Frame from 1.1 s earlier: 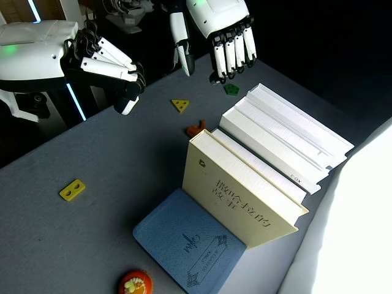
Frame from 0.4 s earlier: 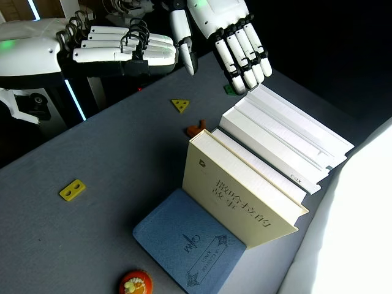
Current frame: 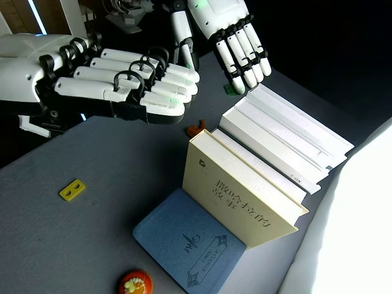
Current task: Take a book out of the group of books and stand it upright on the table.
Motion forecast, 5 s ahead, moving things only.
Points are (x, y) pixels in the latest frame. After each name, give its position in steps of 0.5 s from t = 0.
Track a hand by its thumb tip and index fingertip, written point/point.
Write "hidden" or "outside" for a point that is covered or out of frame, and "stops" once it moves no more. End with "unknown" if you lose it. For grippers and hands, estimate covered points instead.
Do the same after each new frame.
black hardcover book: (244, 181) (244, 181) (244, 181) (244, 181) (244, 181) (244, 181) (239, 179) (226, 173) (212, 166) (204, 162) (197, 160)
cream book with Chinese title: (237, 194) (237, 194) (237, 194) (237, 194) (237, 194) (237, 194) (235, 196) (232, 198) stops
left robot hand: (126, 70)/(198, 77) (153, 90)/(220, 102) (180, 88)/(241, 102) (193, 92)/(247, 111) (204, 98)/(249, 123) (204, 103)/(238, 140) (189, 94)/(222, 134) (168, 85)/(202, 129) (144, 78)/(181, 121) (130, 76)/(167, 116) (126, 84)/(155, 120)

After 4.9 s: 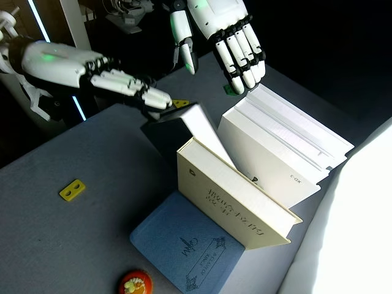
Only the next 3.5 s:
black hardcover book: (197, 160) (198, 162) (205, 167) (204, 172) stops
cream book with Chinese title: (231, 200) (231, 200) (233, 197) (236, 194) stops
left robot hand: (126, 83)/(156, 118) (126, 99)/(146, 135) (126, 113)/(141, 145) (112, 106)/(133, 138) (113, 82)/(158, 99) (118, 78)/(157, 98) (118, 86)/(134, 116) (115, 88)/(127, 119)
right robot hand: (194, 74)/(239, 94) (194, 75)/(240, 94) (194, 75)/(240, 94) (194, 75)/(241, 94) (193, 75)/(241, 94) (194, 74)/(230, 88) (196, 73)/(213, 76) (196, 73)/(211, 70)

